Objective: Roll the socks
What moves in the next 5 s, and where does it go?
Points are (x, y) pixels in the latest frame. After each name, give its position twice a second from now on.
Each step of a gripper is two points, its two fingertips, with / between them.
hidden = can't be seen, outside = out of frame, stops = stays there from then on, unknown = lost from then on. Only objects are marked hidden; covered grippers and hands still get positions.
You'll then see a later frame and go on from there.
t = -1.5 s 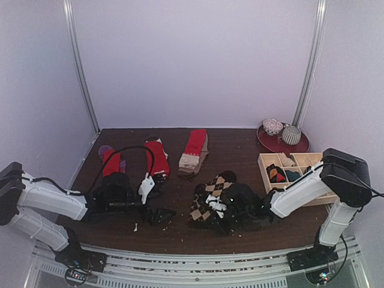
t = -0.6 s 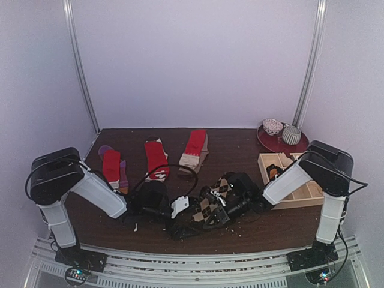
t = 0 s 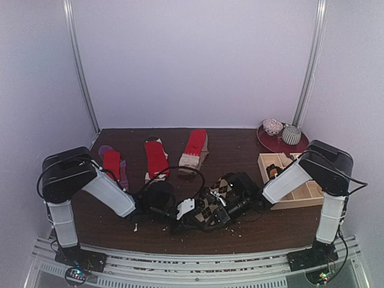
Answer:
brown argyle socks: (211, 200) (208, 201) (206, 203) (204, 204) (204, 205) (204, 205) (205, 206) (205, 206) (204, 207) (203, 210) (204, 212)
left gripper: (201, 226)/(204, 205) (200, 228)/(202, 208) (198, 231)/(200, 211) (197, 233)/(199, 214) (195, 234)/(197, 216) (192, 235)/(195, 218) (194, 237)/(197, 222) (203, 235)/(206, 224) (204, 233)/(206, 223) (201, 237)/(204, 221) (200, 239)/(203, 219)
right gripper: (204, 227)/(202, 195) (204, 230)/(201, 201) (203, 233)/(199, 208) (203, 236)/(197, 213) (204, 233)/(198, 208) (205, 230)/(198, 203) (205, 229)/(199, 199) (205, 229)/(199, 199) (207, 226)/(204, 194) (209, 234)/(207, 206) (207, 240)/(203, 219)

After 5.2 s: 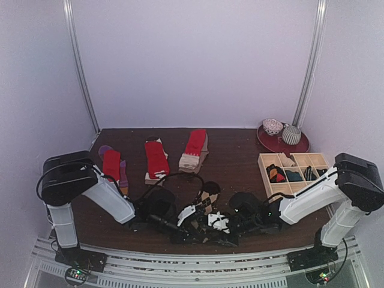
brown argyle socks: (204, 212) (204, 211) (203, 211) (204, 212) (207, 213) (208, 213) (208, 216) stops
left gripper: (200, 239)/(203, 219) (194, 238)/(193, 207) (180, 233)/(175, 200) (180, 237)/(177, 216) (197, 241)/(198, 228) (201, 239)/(203, 226) (202, 243)/(205, 226) (203, 245)/(204, 226) (202, 245)/(204, 225) (194, 244)/(197, 213) (191, 243)/(194, 224)
right gripper: (206, 239)/(200, 220) (202, 240)/(195, 215) (201, 240)/(192, 211) (204, 239)/(193, 210) (209, 239)/(197, 209) (212, 237)/(203, 204) (223, 230)/(226, 197) (213, 245)/(210, 223) (210, 244)/(204, 222) (207, 242)/(201, 216) (206, 239)/(201, 211)

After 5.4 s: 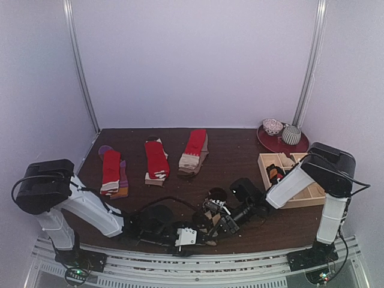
brown argyle socks: (210, 218) (212, 218) (214, 218) (218, 217) stops
left gripper: (204, 246)/(206, 235) (210, 245)/(211, 235) (211, 242)/(214, 231) (216, 242)/(218, 225) (210, 241)/(211, 214) (204, 239)/(204, 204) (198, 211)/(193, 182) (202, 236)/(206, 218) (207, 241)/(210, 226) (209, 240)/(212, 227) (211, 238)/(214, 227)
right gripper: (208, 239)/(204, 208) (210, 239)/(205, 208) (217, 238)/(209, 205) (224, 237)/(230, 204) (222, 238)/(228, 207) (221, 238)/(226, 209) (219, 237)/(226, 205) (217, 236)/(221, 202) stops

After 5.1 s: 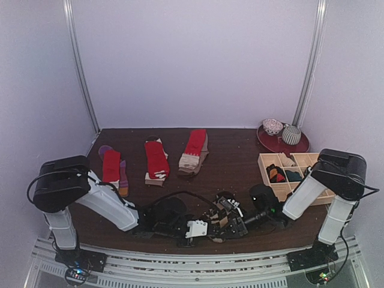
left gripper: (212, 238)/(215, 227) (212, 235)/(217, 220) (214, 235)/(217, 213) (212, 235)/(215, 212) (205, 234)/(207, 204) (200, 231)/(197, 206) (205, 245)/(208, 227) (209, 237)/(213, 225) (211, 232)/(216, 219) (212, 234)/(215, 215) (211, 236)/(214, 212)
right gripper: (217, 235)/(221, 202) (218, 235)/(224, 204) (223, 235)/(231, 210) (218, 234)/(224, 210) (216, 233)/(219, 206) (216, 232)/(217, 200) (213, 232)/(214, 199) (214, 231)/(215, 199) (217, 230)/(221, 197) (218, 233)/(222, 208) (215, 232)/(218, 210)

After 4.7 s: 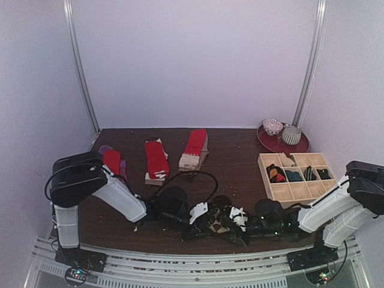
brown argyle socks: (220, 216) (213, 218) (214, 219) (216, 220) (219, 220) (223, 219) (226, 219) stops
left gripper: (212, 234)/(215, 213) (208, 246)/(212, 212) (208, 242)/(213, 217) (209, 239)/(213, 221) (211, 235)/(216, 221) (214, 232)/(220, 218) (216, 233)/(221, 213) (217, 234)/(222, 209) (213, 235)/(217, 207) (208, 233)/(210, 200) (215, 227)/(217, 200)
right gripper: (218, 235)/(223, 212) (210, 231)/(214, 205) (212, 231)/(216, 203) (215, 232)/(217, 201) (218, 231)/(221, 200) (222, 229)/(226, 198) (227, 229)/(237, 199) (230, 232)/(242, 204) (229, 233)/(239, 205) (229, 231)/(243, 201) (228, 232)/(242, 200)

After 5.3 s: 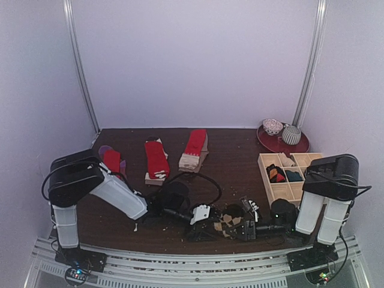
left gripper: (216, 238)/(220, 214) (220, 235)/(223, 215) (221, 232)/(225, 211) (222, 229)/(225, 203) (223, 228)/(227, 198) (223, 227)/(228, 197) (223, 229)/(227, 198) (208, 216)/(205, 184) (203, 209)/(197, 188) (217, 226)/(216, 208) (223, 229)/(224, 214)
right gripper: (228, 232)/(242, 200) (224, 232)/(238, 200) (227, 228)/(242, 196) (235, 218)/(253, 186) (233, 228)/(249, 198) (228, 233)/(239, 203) (226, 231)/(236, 202) (227, 228)/(240, 199) (227, 227)/(241, 196) stops

